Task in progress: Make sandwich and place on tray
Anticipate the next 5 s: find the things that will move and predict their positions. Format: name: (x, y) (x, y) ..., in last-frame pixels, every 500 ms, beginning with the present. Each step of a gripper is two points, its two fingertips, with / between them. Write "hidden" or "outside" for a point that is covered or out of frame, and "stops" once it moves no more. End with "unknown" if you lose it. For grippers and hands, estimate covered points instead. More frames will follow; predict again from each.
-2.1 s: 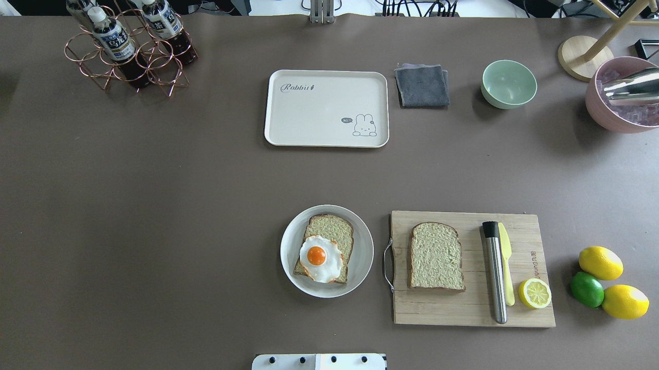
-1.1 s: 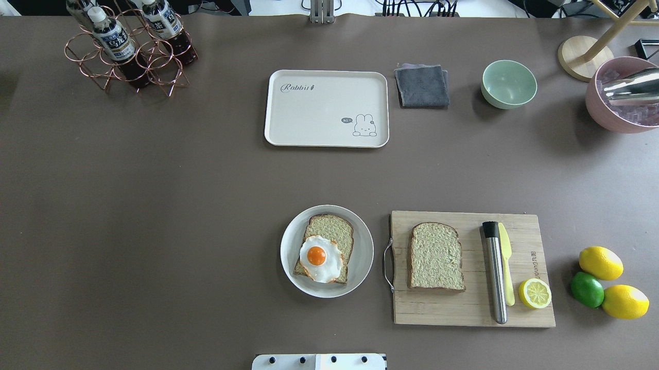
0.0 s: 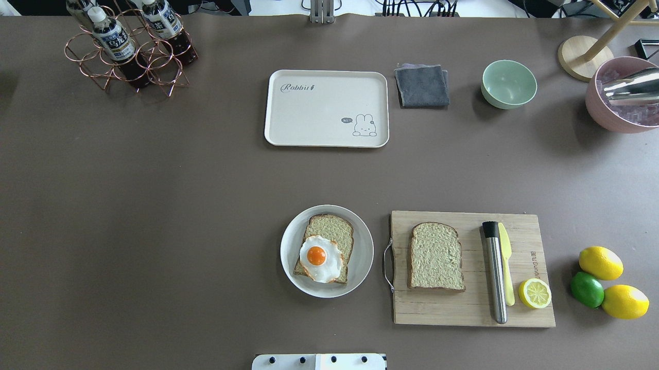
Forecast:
robot's left gripper: outside outside outside outside outside outside outside outside outside outside/(9, 65) (60, 53)/(92, 64)
robot's right gripper: outside outside outside outside outside outside outside outside outside outside (550, 85)/(591, 90)

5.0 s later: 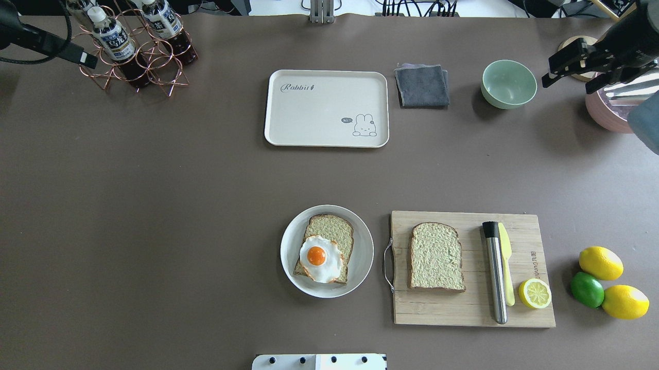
robot's left gripper: (64, 53)/(97, 65) (83, 61)/(114, 70) (83, 74)/(115, 79) (139, 111)/(171, 117) (148, 107)/(181, 112) (147, 107)/(180, 112) (147, 106)/(180, 110) (145, 105)/(178, 110) (145, 105)/(178, 109) stops
robot's right gripper: (543, 85)/(584, 91) (459, 111)/(500, 115) (435, 150)/(473, 154) (454, 165)/(489, 171) (439, 197)/(474, 203) (431, 228)/(466, 232) (433, 242)/(468, 246) (442, 253)/(471, 255) (439, 257)/(467, 258) (443, 258)/(464, 260) (448, 260)/(452, 260)

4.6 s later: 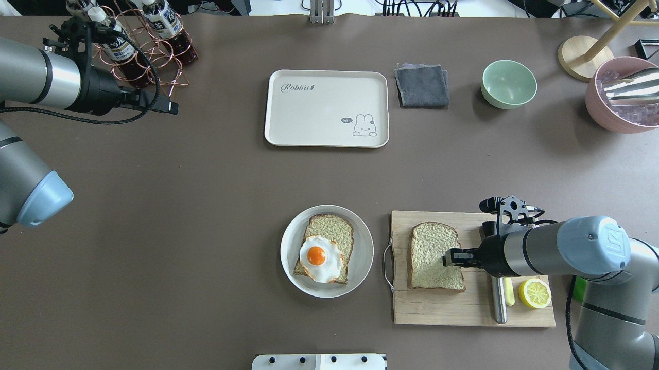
plain bread slice: (436, 257) (432, 257) (430, 247) (399, 230) (365, 226) (340, 232) (324, 237) (323, 243) stops
robot's left gripper: (145, 105)/(177, 109) (142, 101)/(173, 105) (140, 100)/(171, 103) (139, 100)/(171, 103) (139, 101)/(172, 105) (139, 101)/(172, 105) (137, 102)/(170, 106) (137, 103)/(170, 106) (137, 103)/(170, 106) (156, 105)/(189, 105) (221, 138)/(255, 135)
robot's right gripper: (445, 259)/(460, 260) (446, 259)/(451, 259) (446, 243)/(451, 244) (409, 223)/(411, 223) (370, 234)/(372, 235) (346, 237)/(349, 237) (343, 245)/(346, 245) (340, 247)/(351, 249) (334, 231)/(367, 238) (366, 186)/(400, 199) (455, 145)/(491, 156)

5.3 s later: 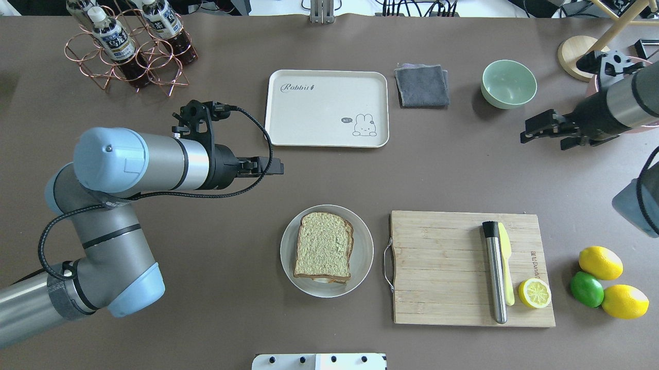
plain bread slice: (322, 247) (322, 247) (322, 247) (322, 247) (322, 247) (322, 247) (323, 249) (324, 248) (324, 245) (327, 233) (341, 205)
bread slice with brown crust: (325, 248) (325, 248) (325, 248) (325, 248) (325, 248) (325, 248) (326, 250) (327, 250) (327, 247) (330, 235) (343, 209)
fried egg: (321, 258) (321, 258) (321, 258) (321, 258) (321, 258) (321, 258) (321, 260) (322, 260) (322, 256) (325, 245) (340, 218)
round white plate: (326, 251) (326, 251) (326, 251) (326, 251) (326, 251) (326, 251) (327, 253) (328, 252) (328, 248) (331, 236) (345, 211)
robot's left gripper: (246, 167)/(280, 165) (271, 213)/(303, 214) (278, 230)/(298, 232) (277, 233)/(291, 234) (279, 234)/(292, 235) (281, 238)/(295, 239) (284, 243)/(295, 244) (290, 244)/(291, 245) (290, 238)/(291, 238) (288, 227)/(289, 227) (302, 211)/(303, 211)
robot's right gripper: (517, 140)/(554, 146) (594, 142)/(631, 144) (608, 145)/(645, 147) stops

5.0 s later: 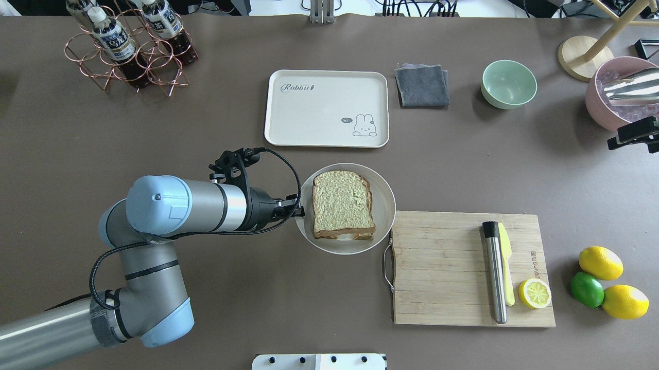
plain bread slice: (342, 202) (345, 172) (342, 129) (338, 99) (335, 93) (333, 97) stops
bread slice with brown crust: (344, 207) (347, 177) (343, 134) (339, 104) (336, 98) (334, 102) stops
fried egg: (342, 216) (347, 185) (344, 140) (341, 108) (338, 102) (336, 106) stops
round white plate: (346, 209) (349, 178) (344, 133) (339, 102) (336, 95) (334, 99) stops
robot's left gripper: (303, 210)/(304, 209) (307, 182)/(308, 181) (305, 143)/(306, 142) (305, 118)/(306, 117) (305, 113)/(306, 112) (303, 116)/(304, 116) (300, 118)/(303, 115) (283, 115)/(308, 97) (262, 90)/(290, 68) (204, 89)/(236, 77) (122, 71)/(158, 74)
robot's right gripper: (611, 145)/(648, 148) (612, 146)/(649, 149) (616, 147)/(654, 151) (620, 147)/(658, 151) (622, 147)/outside (621, 146)/(658, 150) (619, 143)/(656, 147) (614, 135)/(651, 139) (614, 123)/(651, 128) (631, 120)/outside outside

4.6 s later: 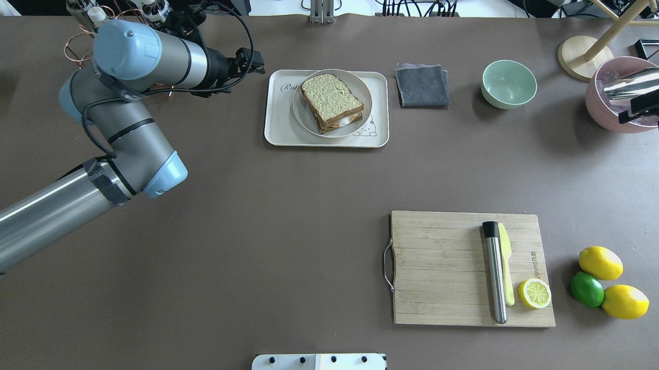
robot's left gripper: (179, 87)/(213, 80) (111, 66)/(147, 69) (38, 52)/(75, 62) outside outside outside outside outside outside stops
robot's right gripper: (643, 121)/outside outside outside outside outside outside outside stops

